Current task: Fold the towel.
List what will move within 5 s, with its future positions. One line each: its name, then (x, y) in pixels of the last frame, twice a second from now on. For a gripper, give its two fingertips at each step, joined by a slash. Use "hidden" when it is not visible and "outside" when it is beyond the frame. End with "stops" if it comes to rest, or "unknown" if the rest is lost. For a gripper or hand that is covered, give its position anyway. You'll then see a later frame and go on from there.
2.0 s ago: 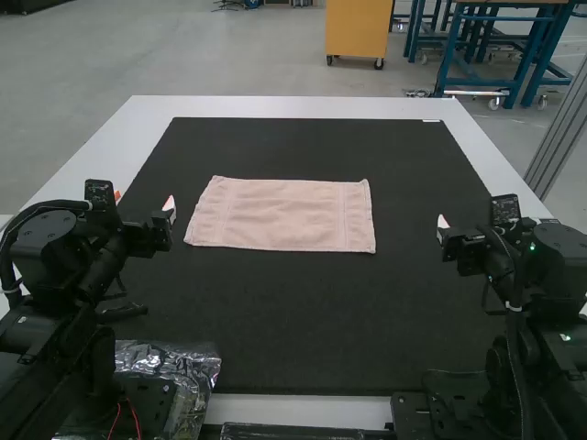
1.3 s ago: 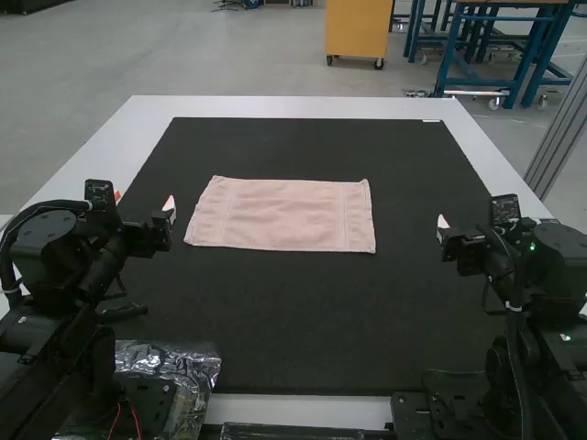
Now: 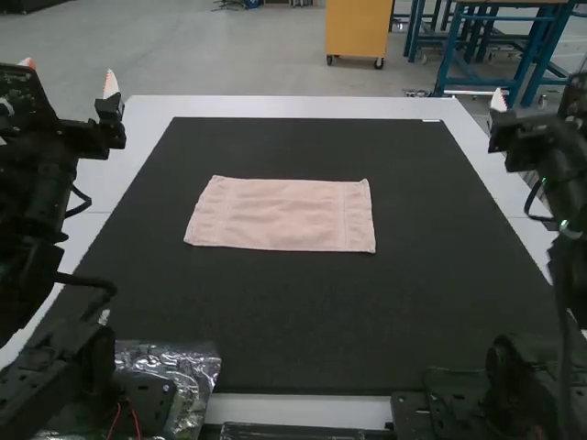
robot's left gripper: (42, 71)/(114, 77) (127, 136)/(172, 132) (148, 174)/(187, 170) (172, 190)/(205, 188) (181, 186)/(213, 187) (184, 188)/(215, 189) (188, 191)/(214, 193) (208, 191)/(208, 191) (203, 174)/(203, 174) (193, 187)/(193, 187) (185, 199)/(185, 199)
robot's right gripper: (500, 91)/(578, 72) (432, 127)/(475, 130) (394, 174)/(427, 179) (374, 197)/(404, 200) (359, 194)/(387, 194) (355, 188)/(383, 188) (351, 190)/(377, 187) (364, 191)/(364, 191) (366, 183)/(366, 183) (369, 186)/(369, 186) (372, 204)/(372, 204)

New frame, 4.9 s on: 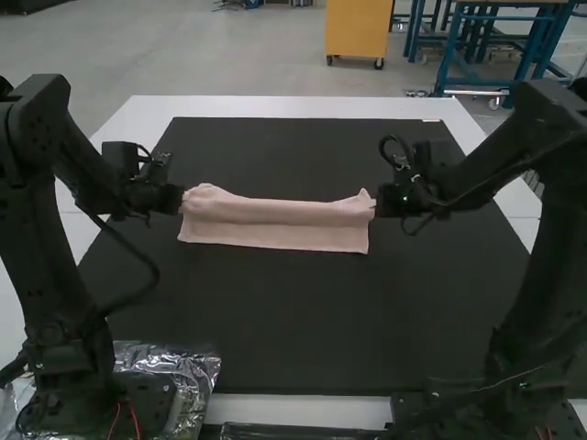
pink towel: (276, 222) (276, 230) (273, 231) (273, 231) (276, 231) (293, 230) (314, 227) (294, 225) (285, 224) (280, 224) (278, 226)
robot's left gripper: (187, 195)/(187, 195) (184, 218)/(184, 218) (144, 201)/(180, 205) (141, 197)/(177, 197) (141, 198)/(177, 198) (140, 192)/(176, 193) stops
robot's right gripper: (372, 199)/(372, 199) (372, 222)/(374, 221) (353, 219)/(382, 218) (343, 224)/(372, 221) (354, 229)/(368, 228) (405, 225)/(405, 225) (368, 196)/(368, 196) (301, 203)/(301, 203) (278, 202)/(278, 202) (245, 203)/(253, 201) (241, 188)/(241, 188)

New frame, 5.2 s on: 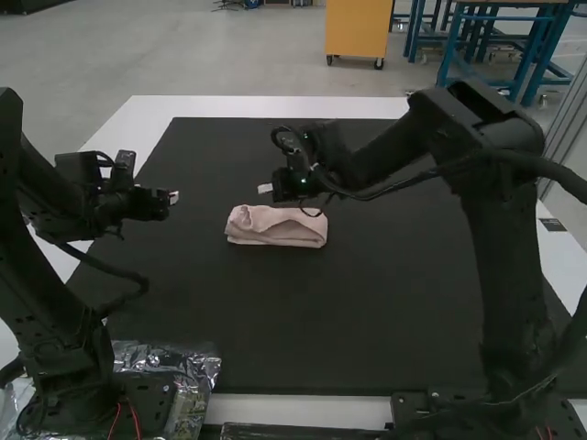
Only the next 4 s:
robot's left gripper: (140, 190)/(177, 193) (153, 188)/(189, 192) (148, 172)/(186, 176) (146, 121)/(188, 126) (147, 58)/(197, 66) (30, 21)/(105, 31) outside/(71, 37) (84, 148)/(147, 151) (95, 205)/(148, 196)
robot's right gripper: (258, 186)/(258, 186) (272, 192)/(272, 192) (272, 220)/(272, 220) (272, 192)/(272, 192) (333, 25)/(367, 25) outside (579, 23)/outside (477, 153)/(539, 153) (461, 208)/(515, 209)

